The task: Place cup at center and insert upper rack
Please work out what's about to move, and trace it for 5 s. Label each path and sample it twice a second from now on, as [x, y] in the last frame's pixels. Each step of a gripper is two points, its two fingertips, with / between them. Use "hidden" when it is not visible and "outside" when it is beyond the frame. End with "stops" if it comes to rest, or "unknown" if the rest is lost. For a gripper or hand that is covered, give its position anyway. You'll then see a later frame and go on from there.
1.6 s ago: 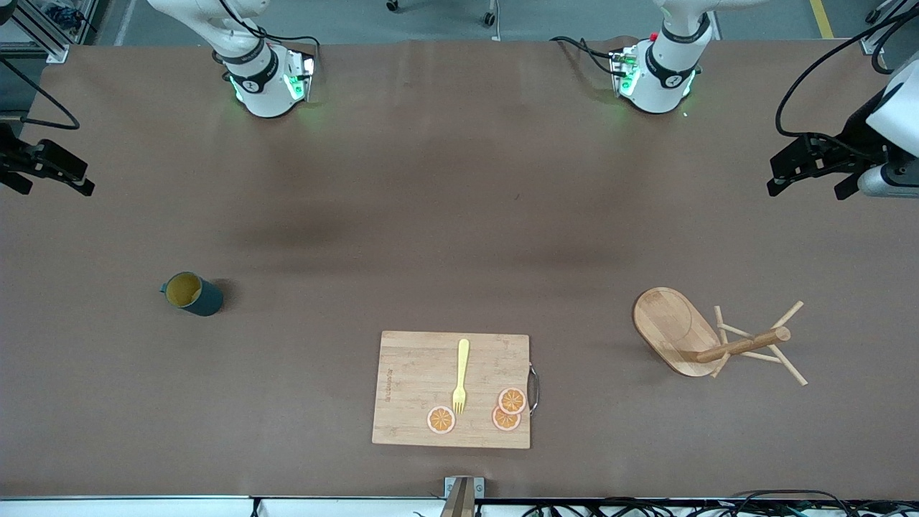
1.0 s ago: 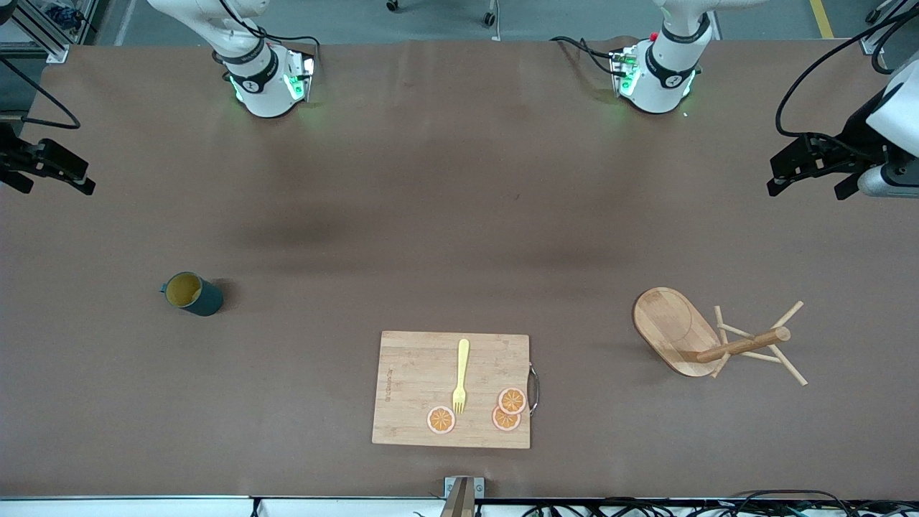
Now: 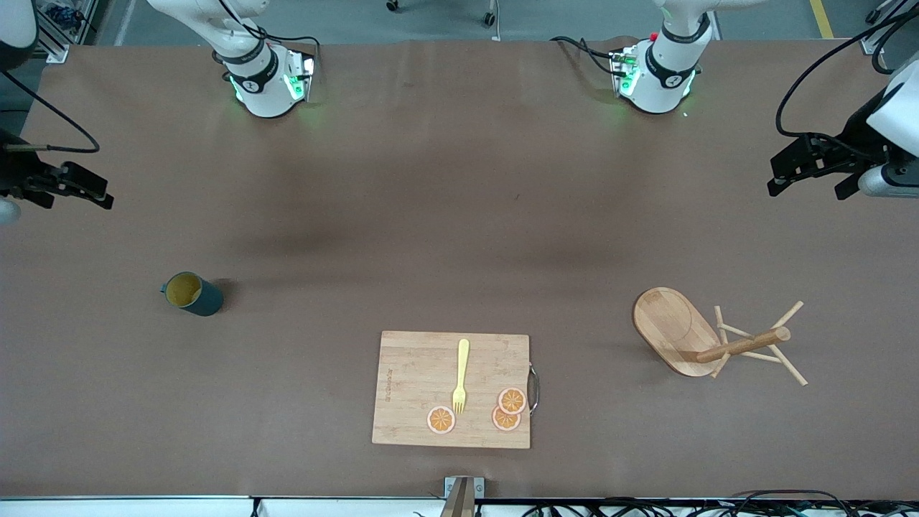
dark teal cup: [192, 294] [192, 294] [192, 294] [192, 294] [192, 294] [197, 294] [207, 294] [267, 299] [374, 276] [460, 242] [494, 223]
robot's right gripper: [53, 202]/[108, 203] [91, 229]/[141, 229] [151, 270]/[192, 270] [172, 287]/[209, 287] [185, 287]/[216, 288] [199, 288]/[212, 289] [211, 285]/[213, 285] [275, 289]/[277, 289] [383, 262]/[385, 262] [468, 226]/[469, 226] [504, 211]/[506, 211]

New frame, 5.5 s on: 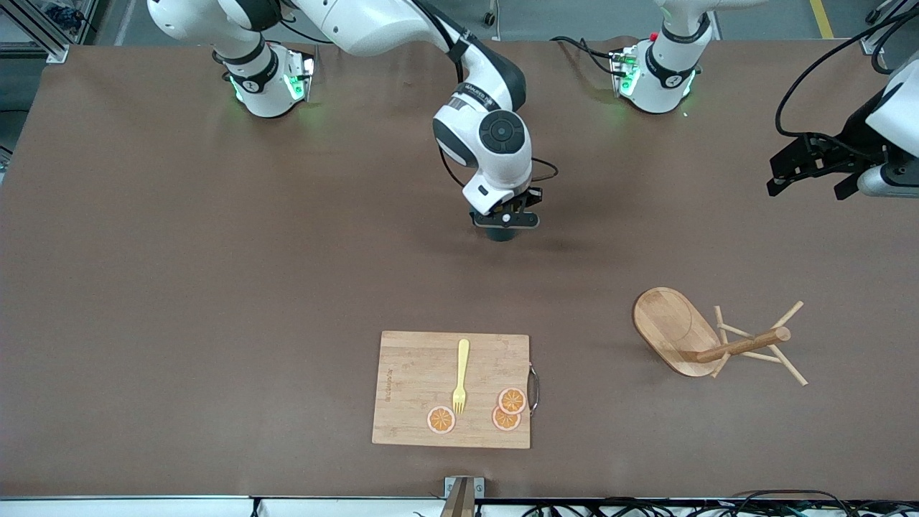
robot's left gripper: [772, 192]/[833, 195] [712, 178]/[774, 187] [641, 159]/[701, 164] [590, 139]/[649, 143] [507, 125]/[563, 126] [432, 127]/[482, 127] [413, 143]/[457, 138] [420, 177]/[459, 171] [427, 185]/[464, 180] [438, 186]/[474, 181] [442, 186]/[477, 181]
robot's right gripper: [510, 207]/[515, 207] [502, 207]/[534, 210] [469, 219]/[511, 230] [318, 266]/[358, 291] [165, 292]/[206, 313] outside/[49, 282] outside/[47, 248] [2, 230]/[58, 234] [23, 203]/[79, 207] stops

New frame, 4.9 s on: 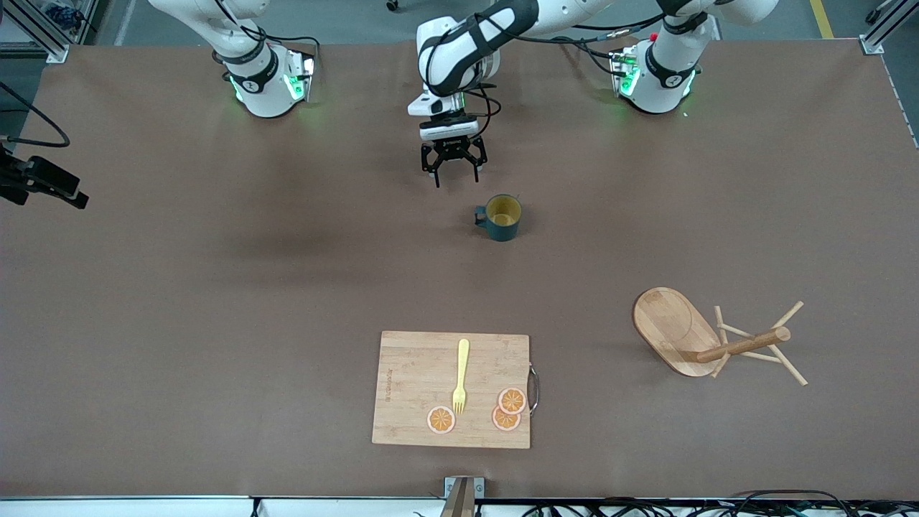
dark teal cup: [500, 218] [500, 218] [500, 218] [500, 218] [500, 218] [499, 219] [493, 223] [491, 223] [486, 223] [487, 227] [514, 242]
robot's left gripper: [440, 186]/[475, 181] [447, 195]/[482, 190] [446, 205]/[481, 202] [448, 215]/[483, 213] [445, 221]/[476, 219] [449, 228]/[479, 226] [459, 234]/[476, 233] [468, 236]/[470, 236] [460, 240]/[462, 239] [450, 241]/[452, 240] [471, 255]/[474, 253]

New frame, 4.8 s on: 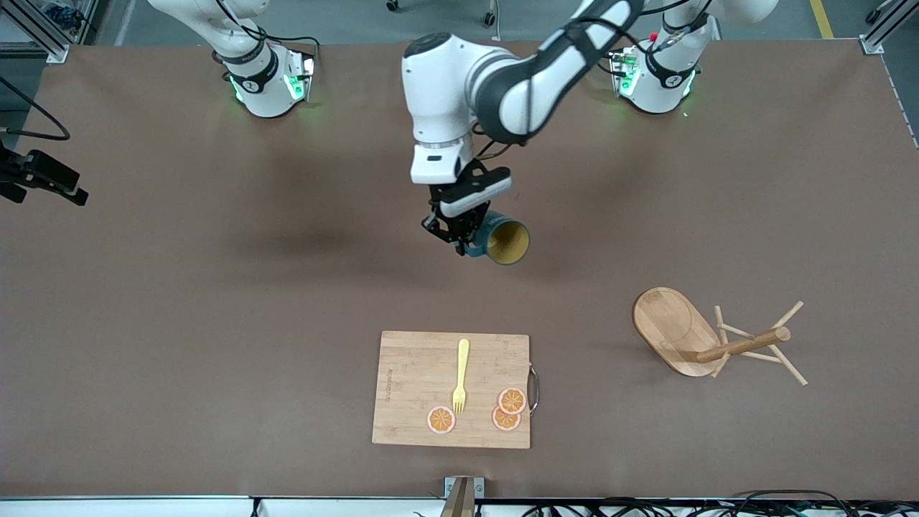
dark teal cup: [500, 238] [539, 249] [581, 257] [637, 274] [666, 287] [684, 300] [697, 309] [707, 317] [713, 325] [717, 331] [718, 332]
robot's left gripper: [461, 252]/[463, 251] [496, 260]/[498, 258] [554, 284]/[555, 281] [623, 307]/[623, 304] [662, 315]/[662, 313] [678, 329]/[678, 327] [681, 339]/[681, 337] [698, 348]/[698, 346] [711, 353]/[710, 349] [731, 370]/[724, 345] [772, 352]/[778, 316]

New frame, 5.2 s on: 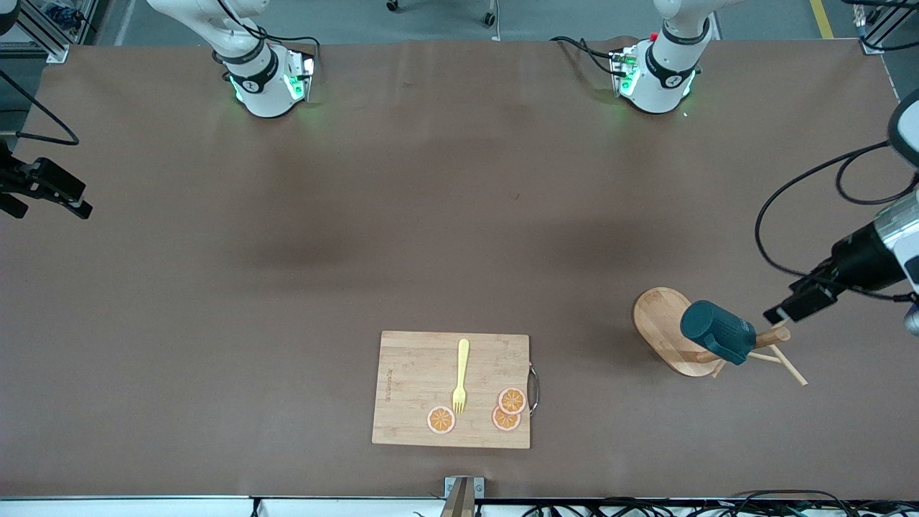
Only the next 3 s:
robot's left gripper: [770, 321]/[792, 295] [814, 234]/[862, 228] [806, 198]/[862, 196] [775, 196]/[833, 198] [785, 202]/[843, 203] [790, 206]/[848, 207] [791, 205]/[849, 207]

